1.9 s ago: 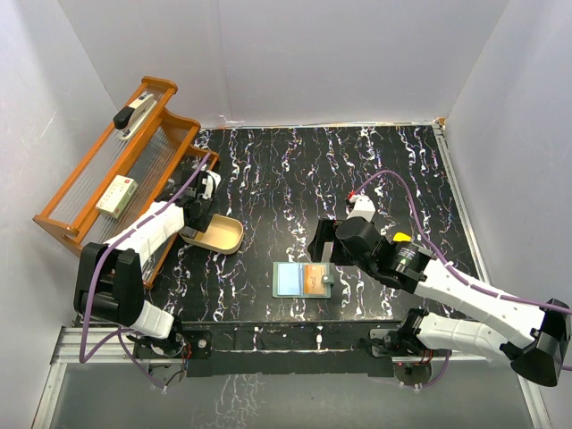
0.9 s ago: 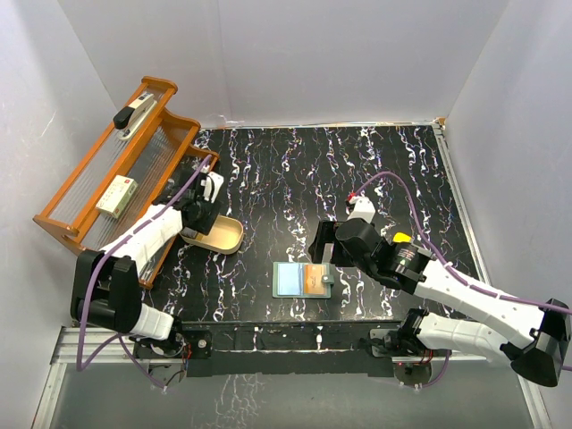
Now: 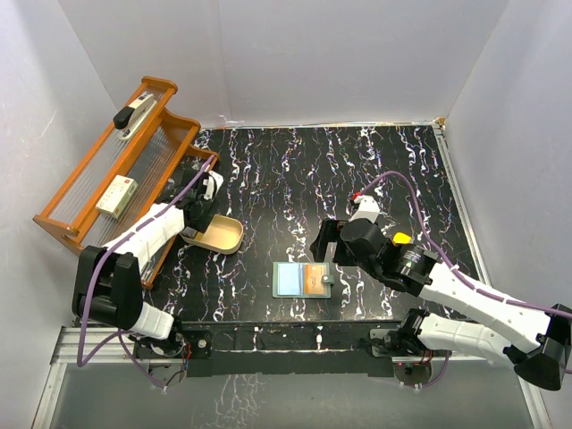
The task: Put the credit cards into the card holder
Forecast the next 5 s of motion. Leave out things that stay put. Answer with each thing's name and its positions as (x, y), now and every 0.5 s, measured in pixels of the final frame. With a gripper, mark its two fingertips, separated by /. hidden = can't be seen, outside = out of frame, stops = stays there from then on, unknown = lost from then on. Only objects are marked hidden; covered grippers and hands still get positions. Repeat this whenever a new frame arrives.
orange credit card: hidden hidden hidden hidden (202, 226) (203, 226) (203, 226) (201, 225) (199, 225) (203, 216) (229, 212)
robot's left gripper: (179, 215)/(197, 224) (181, 216)/(202, 226) (181, 221)/(200, 231) (182, 220)/(199, 228) (183, 218)/(198, 225) (184, 218)/(198, 224) (182, 218)/(198, 225) (181, 217)/(195, 223) (187, 219)/(194, 222) (195, 213)/(197, 214) (224, 209)/(226, 209)
robot's right gripper: (311, 246)/(344, 248) (311, 246)/(344, 248) (314, 244)/(346, 245) (315, 243)/(347, 245) (315, 243)/(347, 245) (315, 243)/(347, 245) (314, 244)/(347, 245) (314, 244)/(346, 246) (313, 244)/(346, 246) (313, 245)/(345, 246) (303, 247)/(326, 247)

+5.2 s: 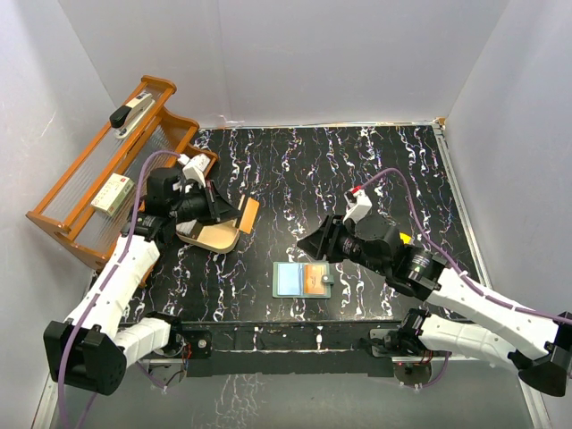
orange credit card: (248, 214) (271, 230) (278, 236) (281, 237) (284, 237) (289, 242) (298, 253) (307, 264) (311, 274) stops
robot's left gripper: (240, 212)/(242, 212) (263, 228)/(264, 228) (270, 235)/(270, 235) (271, 234)/(271, 234) (272, 232)/(272, 231) (261, 245)/(265, 243) (264, 264)/(265, 264) (272, 274)/(274, 274) (274, 287)/(276, 286) stops
robot's right gripper: (298, 242)/(309, 242) (280, 236)/(287, 237) (278, 232)/(286, 235) (283, 230)/(291, 233) (285, 230)/(286, 230) (300, 242)/(302, 242) (311, 258)/(312, 258) (311, 263)/(313, 263) (313, 271)/(314, 271) stops

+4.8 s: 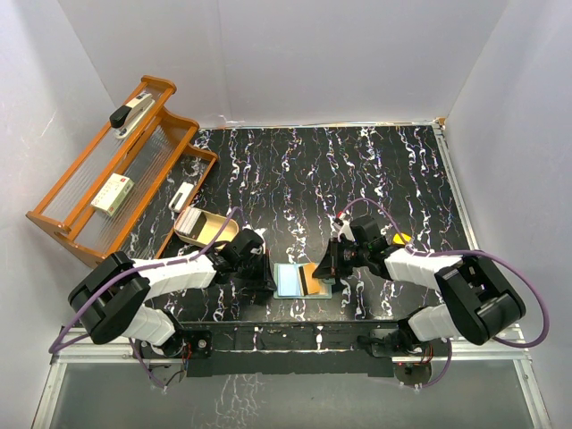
orange credit card: (310, 279) (311, 274) (308, 275) (305, 276) (303, 276) (298, 278) (293, 280) stops
robot's left gripper: (275, 288)/(277, 288) (280, 290)/(282, 290) (281, 290)/(283, 290) (281, 289)/(282, 289) (279, 288)/(280, 288) (278, 288)/(280, 288) (271, 281)/(276, 280) (272, 281)/(283, 278) (274, 278)/(286, 275) stops
robot's right gripper: (313, 275)/(314, 275) (311, 271)/(312, 272) (310, 273)/(312, 273) (303, 272)/(308, 273) (302, 270)/(313, 270) (298, 278)/(304, 277) (295, 283)/(301, 282) (296, 276)/(298, 276) stops

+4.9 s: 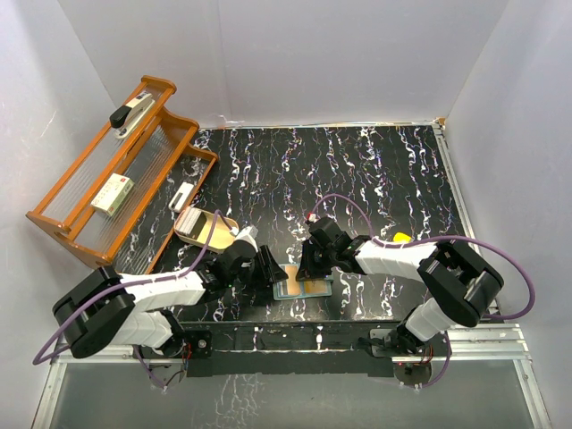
orange credit card: (292, 280) (292, 279) (294, 278) (288, 273) (293, 273) (300, 274) stops
green card holder: (303, 281) (303, 281) (304, 281) (292, 276) stops
robot's left gripper: (277, 278)/(287, 275) (281, 277)/(289, 274) (286, 276)/(287, 275) (282, 267)/(283, 267) (285, 271)/(292, 270) (300, 270)/(308, 269) (267, 249)/(283, 250) (206, 215)/(228, 218) (186, 214)/(211, 216) (180, 217)/(205, 222) (177, 221)/(202, 226)
robot's right gripper: (296, 278)/(298, 278) (296, 278)/(298, 278) (299, 276)/(302, 276) (311, 268)/(320, 268) (309, 270)/(327, 269) (317, 269)/(331, 269) (321, 263)/(338, 263) (317, 256)/(333, 256) stops

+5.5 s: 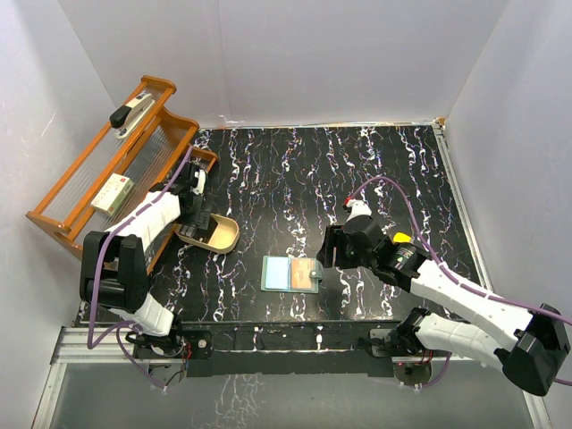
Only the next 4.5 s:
robot's left gripper: (174, 222)/(199, 227) (175, 225)/(199, 230) (176, 226)/(194, 229) (172, 225)/(188, 228) (168, 224)/(186, 228) (167, 221)/(185, 224) (169, 214)/(188, 215) (164, 214)/(185, 213) (148, 196)/(170, 198) (127, 190)/(151, 193)
robot's right gripper: (318, 256)/(336, 255) (317, 256)/(335, 255) (317, 255)/(335, 254) (316, 255)/(335, 254) (316, 255)/(335, 254) (316, 255)/(335, 254) (296, 247)/(311, 250) (233, 225)/(248, 228) (222, 232)/(231, 233) (231, 230)/(234, 230)

